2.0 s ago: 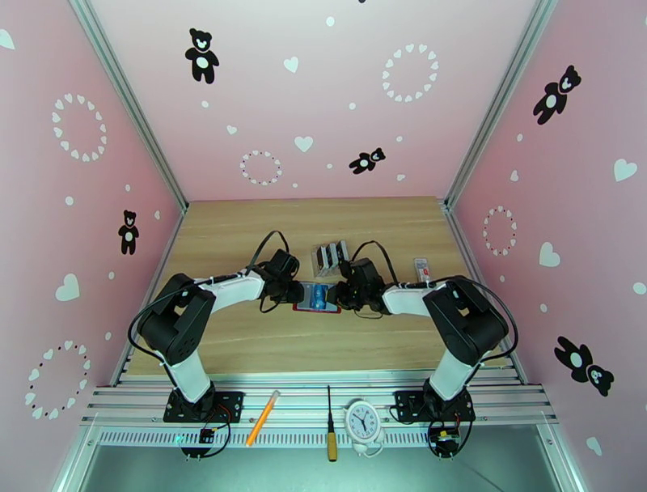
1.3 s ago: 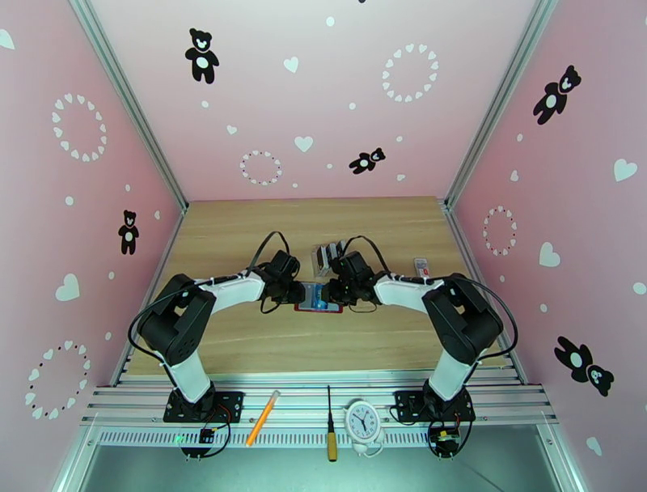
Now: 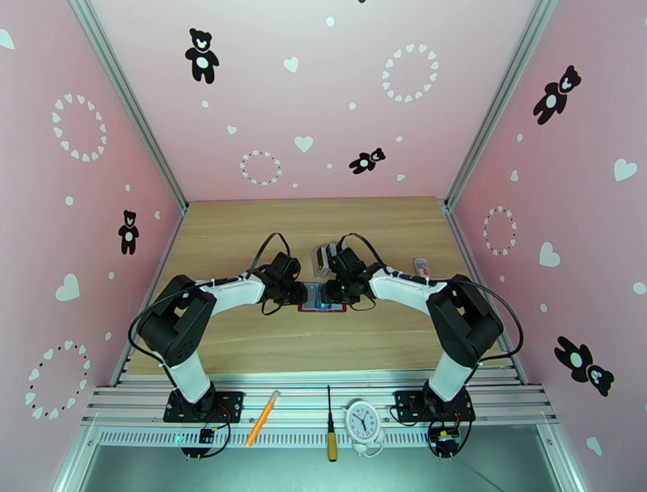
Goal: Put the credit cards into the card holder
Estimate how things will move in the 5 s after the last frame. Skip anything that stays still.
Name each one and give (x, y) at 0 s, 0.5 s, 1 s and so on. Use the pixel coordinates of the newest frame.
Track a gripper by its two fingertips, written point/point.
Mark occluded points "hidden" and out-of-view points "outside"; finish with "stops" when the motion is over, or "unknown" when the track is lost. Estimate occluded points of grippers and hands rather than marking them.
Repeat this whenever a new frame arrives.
right gripper: (321, 296)/(321, 292) (318, 295)/(318, 291) (317, 295)/(317, 291) (314, 295)/(314, 291) (308, 294)/(308, 290) (308, 294)/(308, 290) (316, 294)/(316, 290) stops

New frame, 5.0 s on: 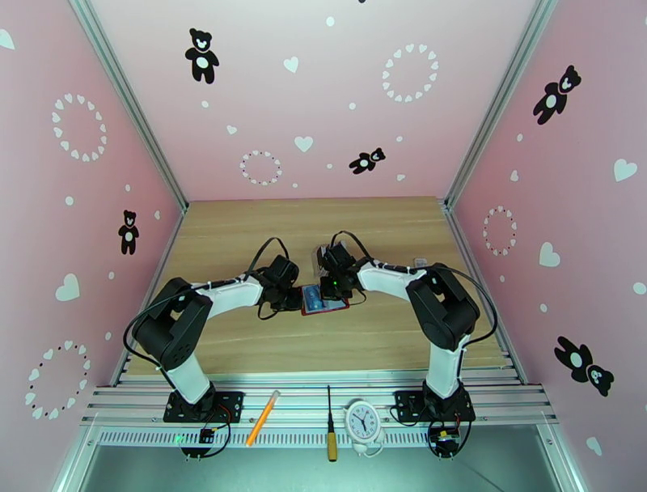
right gripper: (321, 293)/(321, 289) (320, 294)/(320, 290) (318, 295)/(318, 291) (322, 290)/(322, 285) (326, 284)/(326, 280) (334, 290)/(334, 286) (338, 293)/(338, 289) (339, 294)/(339, 290) (340, 293)/(340, 289) (341, 292)/(341, 288) (342, 288)/(342, 283)

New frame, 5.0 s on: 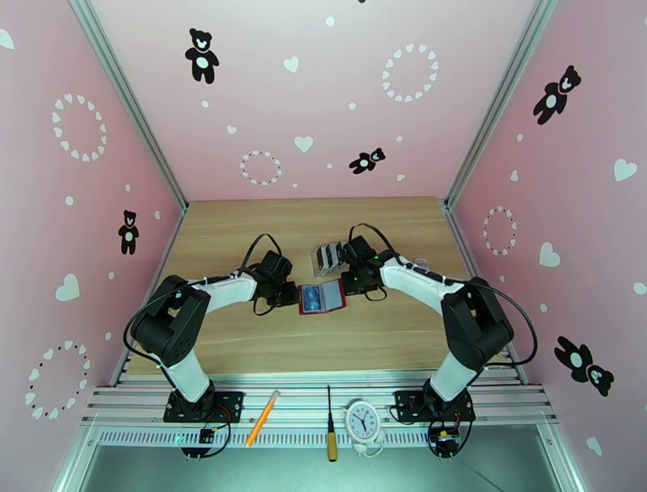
left gripper: (298, 297)/(298, 293) (298, 297)/(298, 293) (299, 297)/(299, 293) (300, 298)/(300, 293) (299, 298)/(299, 294) (289, 295)/(289, 291) (280, 292)/(280, 288) (278, 288)/(278, 284) (285, 288)/(285, 283) (302, 288)/(302, 283) (313, 290)/(313, 285)
right gripper: (342, 288)/(342, 283) (339, 282)/(339, 278) (327, 284)/(327, 280) (316, 285)/(316, 281) (309, 287)/(309, 283) (302, 286)/(302, 282) (295, 284)/(295, 280) (294, 286)/(294, 282) (307, 291)/(307, 287) (312, 292)/(312, 288) (326, 283)/(326, 279)

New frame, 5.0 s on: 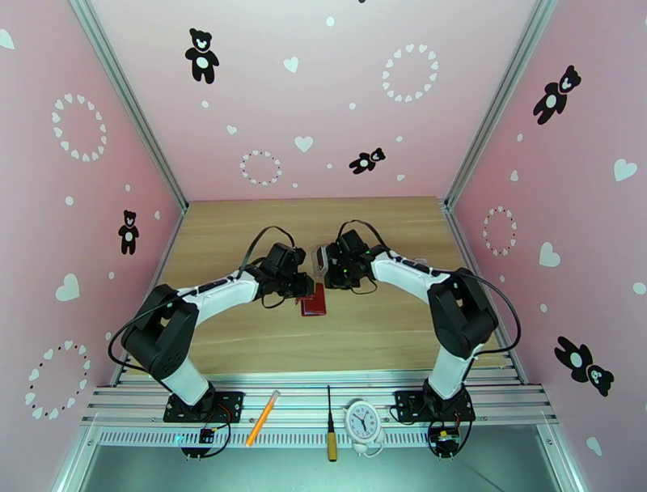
red card holder: (312, 299) (312, 299) (313, 299) (313, 299) (313, 299) (313, 298) (312, 298) (318, 296) (334, 294) (350, 291) (354, 295)
left gripper: (313, 290)/(313, 285) (312, 294)/(312, 290) (311, 295)/(311, 291) (309, 296)/(309, 292) (307, 298)/(307, 294) (306, 298)/(306, 294) (305, 298)/(305, 294) (303, 297)/(303, 293) (299, 295)/(299, 291) (294, 292)/(294, 288) (292, 295)/(292, 291)
right gripper: (326, 283)/(326, 279) (328, 285)/(328, 281) (324, 290)/(324, 284) (320, 294)/(320, 287) (316, 298)/(316, 290) (314, 298)/(315, 290) (313, 297)/(315, 291) (320, 297)/(320, 291) (334, 297)/(333, 291) (347, 297)/(345, 291) (348, 303)/(346, 297)

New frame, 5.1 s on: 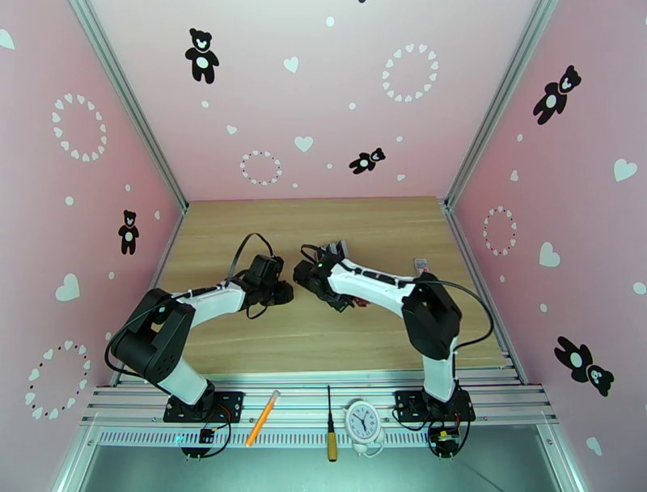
red card holder: (354, 297) (347, 302) (338, 306) (330, 308) stops
left gripper: (292, 296)/(292, 292) (286, 295)/(286, 291) (281, 294)/(281, 290) (281, 294)/(281, 290) (282, 294)/(282, 290) (288, 294)/(288, 290) (307, 297)/(307, 293) (314, 299)/(314, 295) stops
right gripper: (346, 305)/(345, 299) (338, 311)/(338, 304) (329, 313)/(329, 306) (321, 313)/(321, 306) (314, 311)/(309, 303) (316, 305)/(309, 296) (339, 296)/(335, 287) (339, 294)/(337, 285) (339, 295)/(336, 286) (340, 297)/(338, 289) (342, 300)/(340, 294)

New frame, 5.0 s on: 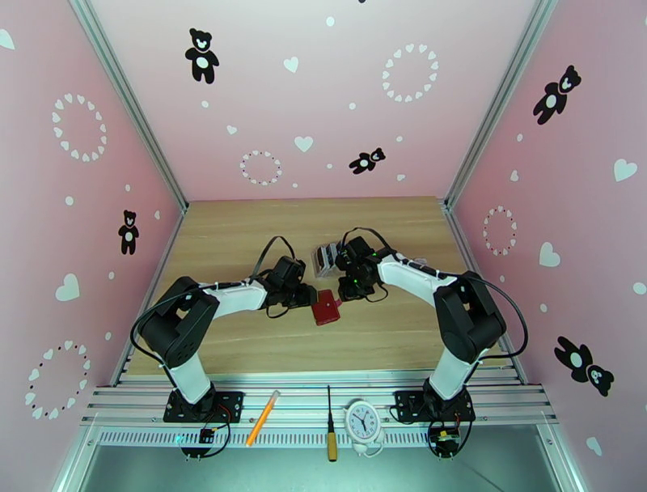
right gripper: (342, 300)/(340, 294) (339, 300)/(338, 295) (333, 301)/(331, 295) (330, 302)/(329, 296) (328, 302)/(327, 297) (327, 303)/(326, 298) (327, 303)/(326, 298) (327, 303)/(326, 298) (328, 303)/(327, 297) (330, 302)/(327, 296) (330, 297)/(327, 290)

